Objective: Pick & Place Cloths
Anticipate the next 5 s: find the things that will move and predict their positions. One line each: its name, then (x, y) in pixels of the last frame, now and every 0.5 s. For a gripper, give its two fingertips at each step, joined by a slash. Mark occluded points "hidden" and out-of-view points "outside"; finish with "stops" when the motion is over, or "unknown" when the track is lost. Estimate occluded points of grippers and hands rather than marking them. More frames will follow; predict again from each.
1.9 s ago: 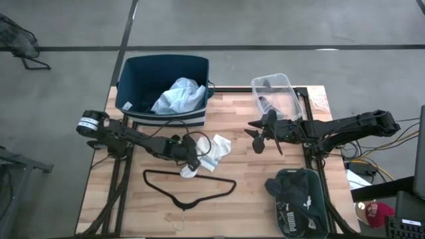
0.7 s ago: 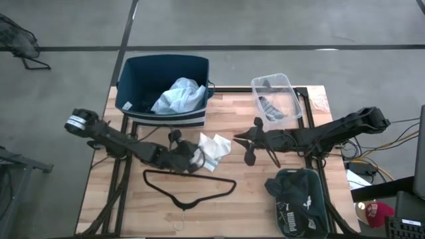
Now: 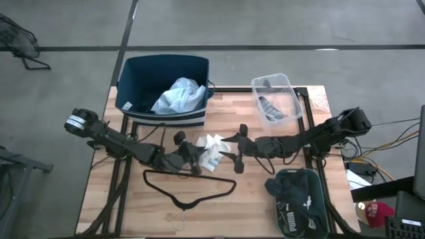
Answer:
small white sock: (207, 149) (214, 150) (215, 150) (216, 149) (226, 138) (250, 112) (271, 99) (272, 103) (268, 110) (268, 114) (268, 114)
robot's left gripper: (206, 147)/(207, 148) (210, 152)/(210, 152) (211, 153)/(211, 153) (211, 152)/(211, 154) (211, 151)/(212, 153) (211, 151)/(212, 153) (211, 151)/(212, 153) (210, 151)/(211, 153) (204, 140)/(206, 142) (207, 138)/(212, 145) (211, 145)/(215, 156)
robot's right gripper: (219, 151)/(221, 141) (213, 160)/(214, 146) (213, 157)/(213, 149) (213, 153)/(213, 153) (225, 139)/(225, 138) (256, 108)/(256, 108) (279, 92)/(279, 92) (276, 95)/(279, 94) (259, 109)/(268, 104) (246, 123)/(254, 116) (245, 125)/(251, 119)

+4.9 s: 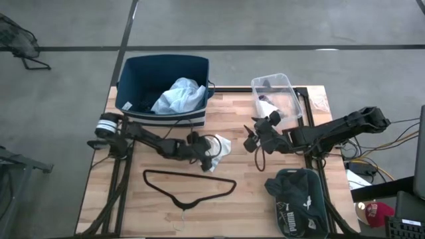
white sock with blue stripes: (214, 151) (220, 149) (220, 149) (223, 151) (225, 153) (226, 152) (226, 151) (225, 150) (225, 148) (225, 147) (240, 125)
robot's left gripper: (210, 144)/(215, 155) (212, 148)/(216, 158) (213, 151)/(213, 153) (216, 152)/(216, 153) (220, 154)/(220, 156) (225, 151)/(225, 152) (224, 151)/(224, 152) (224, 151)/(224, 152) (224, 149)/(225, 151) (222, 148)/(224, 152) (221, 145)/(225, 155)
robot's right gripper: (245, 125)/(251, 119) (244, 126)/(251, 118) (244, 126)/(252, 118) (240, 137)/(245, 127) (235, 155)/(235, 145) (233, 158)/(233, 147) (224, 157)/(224, 148) (226, 153)/(226, 152) (228, 145)/(229, 144) (231, 146)/(231, 145) (245, 126)/(245, 125)

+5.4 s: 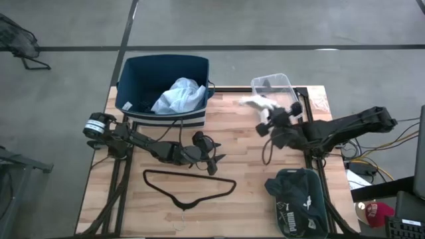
white sock with blue stripes: (261, 104) (274, 90) (274, 99) (275, 108) stops
robot's left gripper: (221, 145)/(225, 155) (220, 145)/(225, 155) (220, 145)/(225, 155) (222, 146)/(225, 153) (222, 151)/(222, 152) (202, 151)/(202, 151) (186, 145)/(186, 146) (177, 144)/(177, 144) (173, 142)/(173, 143) (169, 142)/(169, 143) (166, 141)/(166, 142)
robot's right gripper: (267, 105)/(267, 105) (283, 92)/(285, 92) (275, 97)/(285, 93) (244, 126)/(248, 119) (234, 141)/(234, 141) (248, 144)/(248, 144) (263, 139)/(263, 139) (271, 137)/(271, 137) (272, 138)/(272, 138) (271, 140)/(271, 140) (270, 143)/(270, 143)

